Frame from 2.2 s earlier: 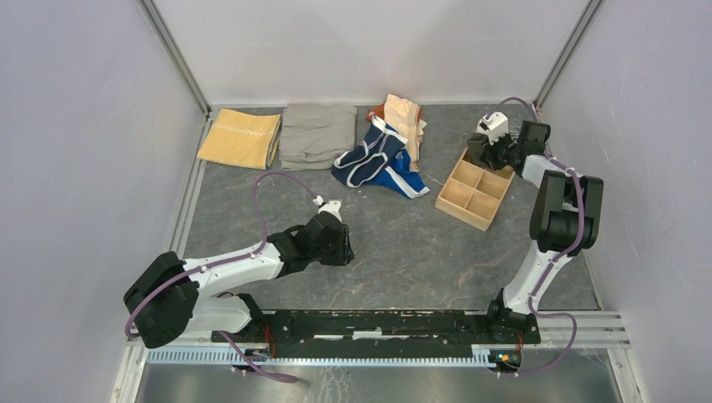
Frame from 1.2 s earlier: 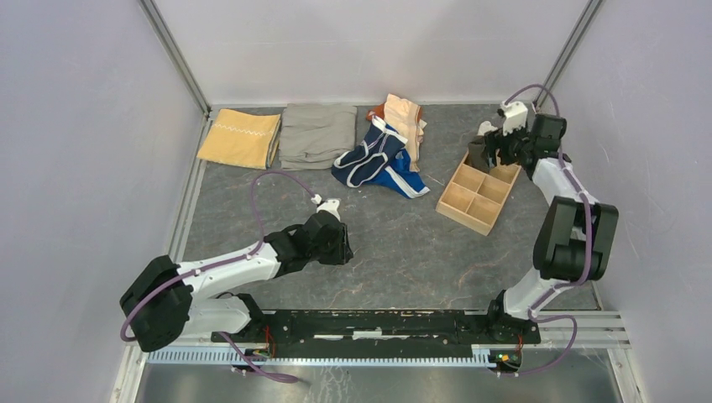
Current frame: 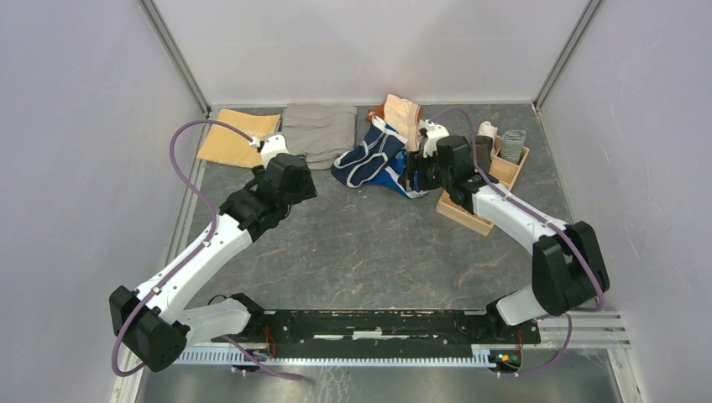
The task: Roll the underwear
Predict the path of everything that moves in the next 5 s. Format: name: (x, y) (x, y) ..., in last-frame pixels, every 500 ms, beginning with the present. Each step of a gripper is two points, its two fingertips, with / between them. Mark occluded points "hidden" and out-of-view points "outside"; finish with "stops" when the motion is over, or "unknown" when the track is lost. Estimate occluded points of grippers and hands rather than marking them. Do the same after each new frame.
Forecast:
navy underwear with white trim: (368, 155) (368, 155) (368, 155) (347, 171) (326, 187) (337, 244) (355, 282) (359, 280) (358, 274) (358, 267) (361, 261)
robot's left gripper: (283, 188)/(308, 182) (275, 191)/(302, 185) (275, 191)/(302, 185) (274, 191)/(300, 184) (261, 188)/(288, 179) (247, 196)/(274, 186) (285, 225)/(309, 221) (311, 248)/(333, 245) (324, 256)/(339, 255) (331, 235)/(331, 235) (314, 258)/(323, 256)
robot's right gripper: (400, 179)/(420, 174) (398, 136)/(415, 140) (394, 139)/(403, 143) (394, 127)/(394, 127) (331, 129)/(331, 129) (358, 219)/(358, 219) (403, 260)/(403, 260) (406, 263)/(406, 263) (403, 263)/(403, 263) (391, 234)/(391, 234) (409, 259)/(409, 259)

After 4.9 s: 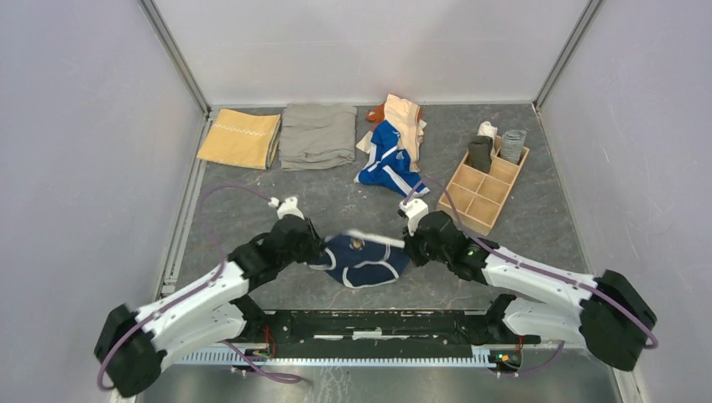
navy underwear with white trim: (360, 259) (366, 269) (366, 269) (366, 269) (366, 272) (362, 268) (357, 264) (363, 274) (371, 272) stops
robot's left gripper: (320, 245)/(325, 244) (314, 243)/(334, 237) (334, 238)/(353, 234) (346, 243)/(358, 241) (350, 251)/(350, 251) (346, 217)/(346, 217) (323, 222)/(323, 222) (331, 249)/(331, 249) (332, 222)/(345, 219) (328, 222)/(347, 218) (331, 228)/(350, 225)
robot's right gripper: (404, 249)/(404, 249) (412, 260)/(412, 260) (410, 262)/(410, 262) (411, 263)/(411, 263) (411, 263)/(411, 263) (397, 251)/(397, 251) (400, 248)/(400, 248) (409, 270)/(409, 270) (416, 256)/(427, 248) (416, 252)/(435, 245) (416, 254)/(430, 252)

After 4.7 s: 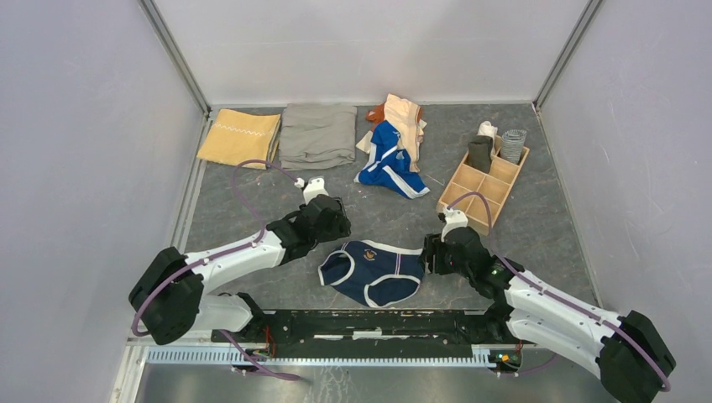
navy underwear with white trim: (372, 273) (372, 273) (372, 273) (376, 267) (381, 259) (377, 227) (381, 250) (384, 252) stops
robot's left gripper: (330, 227)/(348, 223) (330, 230)/(349, 227) (331, 239)/(346, 237) (345, 238)/(345, 238) (340, 208)/(340, 208) (313, 221)/(318, 219) (306, 228)/(312, 226) (330, 242)/(343, 239) (338, 254)/(349, 254) (327, 238)/(349, 251) (350, 249)/(359, 271)
robot's right gripper: (418, 259)/(435, 256) (418, 252)/(428, 251) (422, 251)/(422, 251) (420, 250)/(420, 250) (421, 229)/(421, 229) (373, 204)/(373, 204) (416, 251)/(416, 251) (424, 250)/(424, 250) (422, 251)/(422, 251) (420, 255)/(420, 255) (422, 262)/(422, 262)

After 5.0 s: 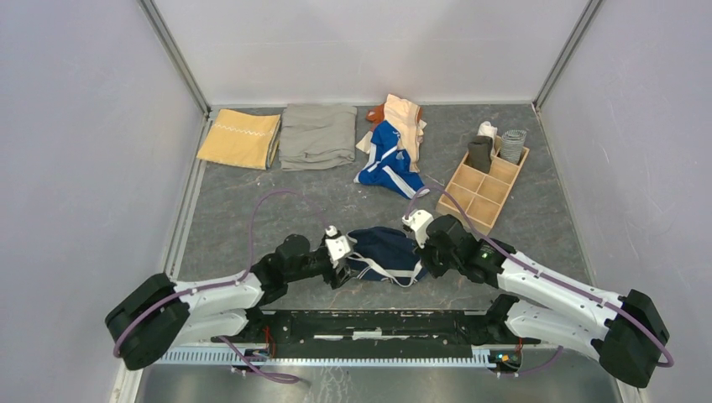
navy underwear with white trim: (385, 255) (385, 255) (385, 255) (385, 255) (385, 255) (389, 252) (394, 243) (395, 232) (374, 249) (380, 257) (385, 247)
robot's left gripper: (352, 249)/(360, 271) (358, 249)/(363, 267) (353, 248)/(356, 266) (348, 252)/(349, 266) (350, 251)/(351, 260) (356, 254)/(356, 254) (359, 227)/(359, 227) (330, 206)/(330, 206) (317, 224)/(317, 224) (333, 234)/(333, 234) (343, 199)/(343, 199)
robot's right gripper: (422, 263)/(422, 263) (422, 264)/(422, 264) (420, 265)/(420, 265) (420, 265)/(420, 265) (420, 266)/(420, 266) (421, 259)/(421, 259) (437, 235)/(437, 235) (463, 216)/(463, 216) (430, 248)/(430, 248) (438, 249)/(438, 249) (443, 233)/(443, 233)

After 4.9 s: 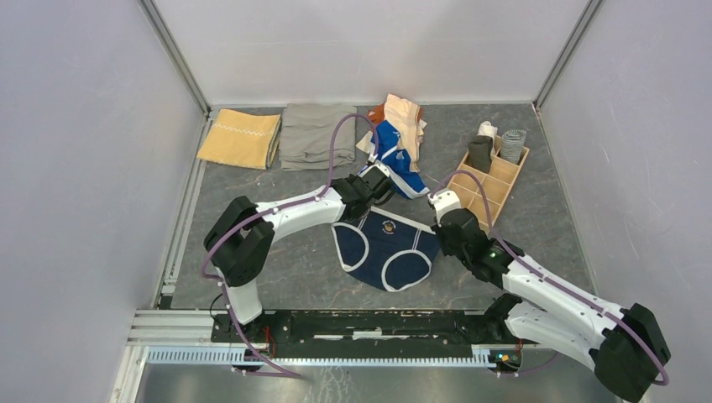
navy underwear with white trim: (386, 248) (376, 240) (374, 237) (374, 237) (372, 235) (371, 237) (370, 240) (374, 243) (375, 247) (373, 251) (372, 255)
robot's left gripper: (342, 202)/(342, 202) (322, 186)/(344, 197) (330, 213)/(348, 217) (340, 231)/(366, 237) (367, 252)/(377, 256) (364, 261)/(374, 265) (354, 268)/(364, 272) (340, 265)/(352, 268) (336, 258)/(349, 260) (338, 267)/(348, 268) (330, 274)/(341, 274)
robot's right gripper: (444, 233)/(444, 233) (441, 233)/(449, 229) (416, 235)/(416, 234) (410, 233)/(411, 232) (412, 230)/(412, 230) (414, 227)/(414, 227) (411, 236)/(411, 236) (420, 254)/(420, 254) (414, 254)/(415, 253) (420, 252)/(420, 252) (420, 255)/(420, 255)

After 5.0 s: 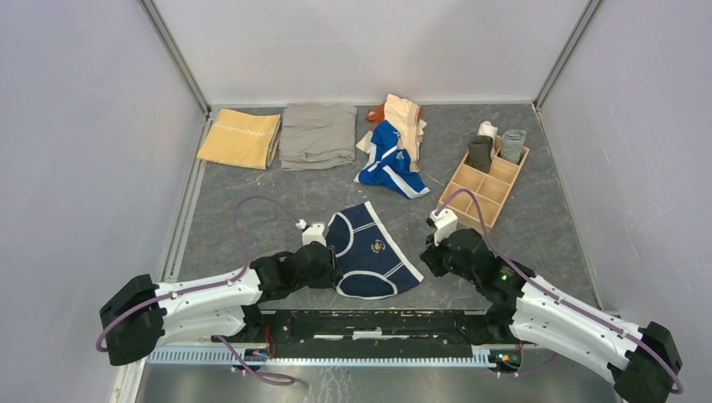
navy underwear with white trim: (372, 255) (372, 255) (372, 255) (373, 251) (377, 242) stops
robot's left gripper: (331, 274)/(341, 275) (321, 253)/(342, 251) (312, 249)/(337, 247) (310, 250)/(336, 246) (317, 246)/(342, 246) (361, 270)/(382, 287) (371, 276)/(382, 298) (372, 283)/(376, 301) (374, 281)/(377, 296) (376, 280)/(378, 292) (377, 287)/(377, 287)
robot's right gripper: (420, 255)/(420, 255) (398, 252)/(398, 252) (361, 222)/(361, 222) (376, 209)/(376, 209) (395, 202)/(398, 200) (419, 222)/(433, 211) (424, 224)/(441, 210) (425, 227)/(439, 215) (425, 229)/(438, 217) (425, 231)/(438, 218) (424, 230)/(442, 213)

